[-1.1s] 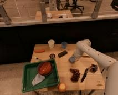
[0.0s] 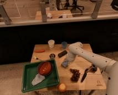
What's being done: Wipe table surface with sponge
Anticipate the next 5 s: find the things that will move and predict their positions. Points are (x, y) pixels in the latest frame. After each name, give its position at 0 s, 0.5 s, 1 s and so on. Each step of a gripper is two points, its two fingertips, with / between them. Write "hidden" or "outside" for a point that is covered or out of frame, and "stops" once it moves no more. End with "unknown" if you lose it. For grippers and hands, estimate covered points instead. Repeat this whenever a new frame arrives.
blue sponge: (65, 64) (70, 64) (73, 62) (70, 59) (65, 61) (67, 64) (70, 64) (69, 61) (66, 59) (66, 62) (71, 64)
robot's right gripper: (67, 64)/(66, 64) (73, 65)/(72, 65) (76, 62)/(75, 61) (71, 59)/(71, 59) (67, 60)/(66, 60) (68, 65)/(67, 65) (72, 65)/(72, 64) (73, 61)/(72, 60) (67, 59)/(67, 59) (66, 64)/(65, 63) (72, 65)/(71, 65)

